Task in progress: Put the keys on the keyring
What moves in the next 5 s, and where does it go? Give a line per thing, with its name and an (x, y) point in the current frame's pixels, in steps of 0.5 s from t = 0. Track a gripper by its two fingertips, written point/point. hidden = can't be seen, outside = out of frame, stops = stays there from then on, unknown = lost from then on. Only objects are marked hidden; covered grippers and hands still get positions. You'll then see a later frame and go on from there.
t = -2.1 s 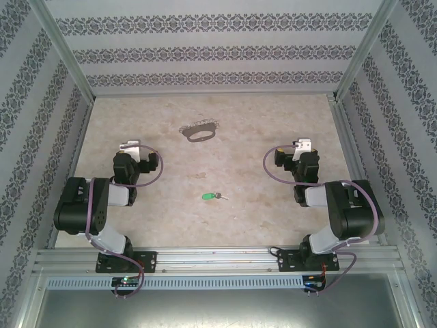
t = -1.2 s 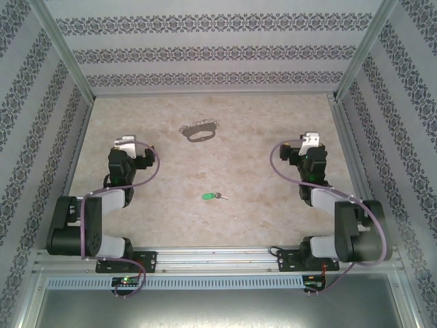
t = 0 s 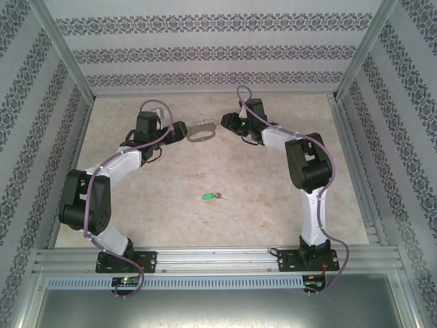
robot's left gripper: (164, 134)/(183, 128) (168, 131)/(188, 125) (169, 132)/(189, 126) (170, 132)/(189, 126) (170, 131)/(189, 125) stops
robot's right gripper: (223, 121)/(227, 124) (220, 123)/(225, 126) (216, 127)/(220, 129) (217, 127)/(221, 129) (217, 126)/(219, 127) (218, 127)/(222, 129) (220, 123)/(225, 125) (218, 123)/(222, 124) (219, 125)/(222, 127) (219, 126)/(221, 127) (220, 131)/(221, 131)

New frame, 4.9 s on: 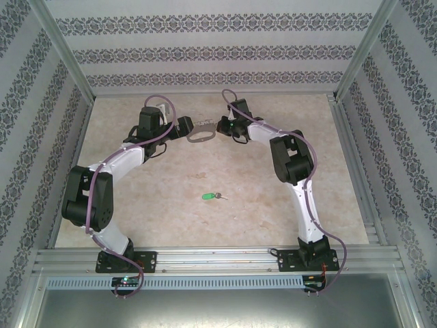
grey metal key holder plate with keyrings: (200, 131) (206, 140) (209, 144) (215, 143) (211, 145) (208, 146) (205, 148) (208, 148) (219, 149) (216, 150) (216, 142)
robot's left gripper: (172, 129)/(190, 123) (178, 133)/(195, 129) (188, 142)/(202, 140) (193, 130)/(206, 130) (210, 129)/(214, 130) (212, 125)/(216, 127) (213, 126)/(216, 127) (214, 126)/(216, 127) (216, 131)/(216, 131) (215, 133)/(215, 133) (214, 124)/(214, 124)
robot's right gripper: (219, 128)/(219, 128) (224, 146)/(224, 146) (223, 145)/(223, 145) (222, 131)/(222, 131) (217, 129)/(217, 129) (217, 130)/(217, 130) (217, 130)/(217, 130) (217, 130)/(217, 130) (218, 131)/(219, 130) (232, 121)/(237, 119) (227, 128)/(232, 126)

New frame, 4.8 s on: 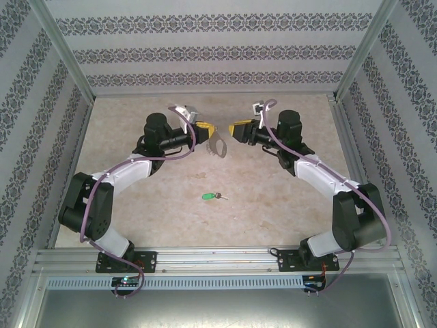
grey metal key holder plate with keyrings: (216, 143) (216, 141) (223, 140) (221, 141) (220, 141) (218, 139) (216, 137) (219, 137) (218, 137) (219, 137) (224, 140)
robot's left gripper: (214, 128)/(214, 128) (217, 120)/(217, 120) (220, 123)/(220, 123) (222, 123)/(222, 123) (222, 122)/(222, 124) (217, 119)/(219, 124) (219, 119)/(220, 122) (219, 117)/(220, 120) (220, 117)/(220, 118) (220, 116)/(220, 116) (223, 120)/(223, 120)
robot's right gripper: (229, 127)/(234, 125) (228, 128)/(232, 126) (225, 126)/(228, 124) (224, 124)/(224, 124) (224, 124)/(224, 124) (230, 120)/(230, 120) (225, 117)/(225, 117) (224, 117)/(224, 117) (224, 117)/(224, 117) (223, 118)/(224, 117) (244, 115)/(247, 113)

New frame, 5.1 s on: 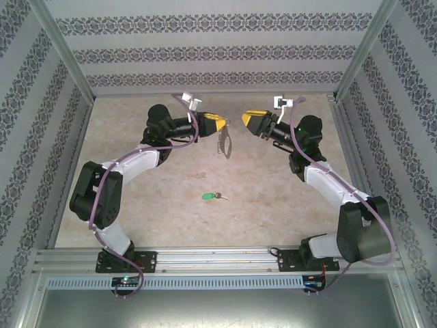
robot's left gripper: (224, 121)/(224, 122) (227, 123)/(227, 123) (227, 125)/(227, 125) (227, 125)/(227, 125) (221, 117)/(222, 121) (221, 114)/(222, 117) (226, 115)/(226, 118) (228, 117)/(229, 120) (229, 117)/(229, 117) (230, 124)/(230, 124) (231, 128)/(231, 128)
robot's right gripper: (243, 116)/(246, 113) (237, 125)/(239, 122) (231, 127)/(233, 124) (230, 127)/(230, 127) (233, 124)/(233, 123) (234, 118)/(234, 118) (232, 118)/(232, 118) (230, 119)/(230, 119) (231, 118)/(233, 116) (244, 116)/(247, 112) (236, 127)/(237, 123)

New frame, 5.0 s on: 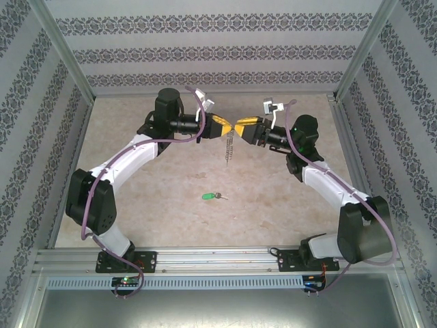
grey metal key holder plate with keyrings: (229, 146) (232, 144) (234, 143) (236, 141) (235, 140) (235, 138) (232, 137) (232, 139) (230, 139) (232, 138) (234, 140)
robot's left gripper: (231, 128)/(231, 128) (231, 128)/(231, 128) (230, 126)/(231, 129) (222, 119)/(225, 123) (226, 113)/(227, 116) (229, 115)/(229, 118) (229, 116)/(229, 119) (231, 118)/(231, 120) (232, 118)/(232, 120) (232, 118)/(233, 119) (234, 122)/(234, 122)
robot's right gripper: (235, 127)/(237, 123) (233, 128)/(234, 125) (232, 127)/(232, 127) (243, 120)/(243, 120) (239, 117)/(239, 117) (236, 117)/(236, 117) (236, 117)/(236, 116) (236, 117)/(236, 116) (236, 116)/(236, 116) (235, 117)/(236, 117) (246, 112)/(249, 109)

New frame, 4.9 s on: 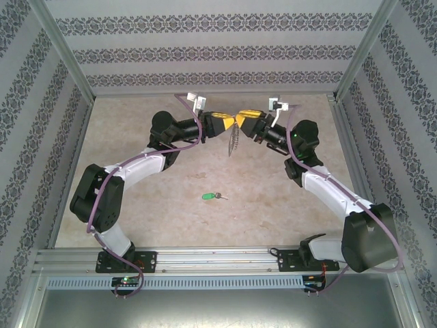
grey metal key holder plate with keyrings: (234, 139) (236, 144) (232, 154) (230, 159) (228, 157) (231, 154) (233, 150) (235, 146) stops
robot's left gripper: (233, 120)/(233, 120) (235, 126)/(235, 126) (232, 136)/(232, 136) (232, 140)/(232, 140) (232, 140)/(232, 140) (231, 133)/(233, 139) (224, 126)/(227, 130) (230, 120)/(232, 123) (233, 122)/(234, 125) (236, 125)/(236, 127) (236, 125)/(236, 125)
robot's right gripper: (237, 116)/(240, 113) (253, 117)/(257, 115) (242, 130)/(244, 127) (235, 138)/(236, 134) (233, 139)/(234, 137) (235, 138)/(235, 138) (242, 130)/(242, 130) (241, 126)/(241, 126) (241, 123)/(241, 123) stops

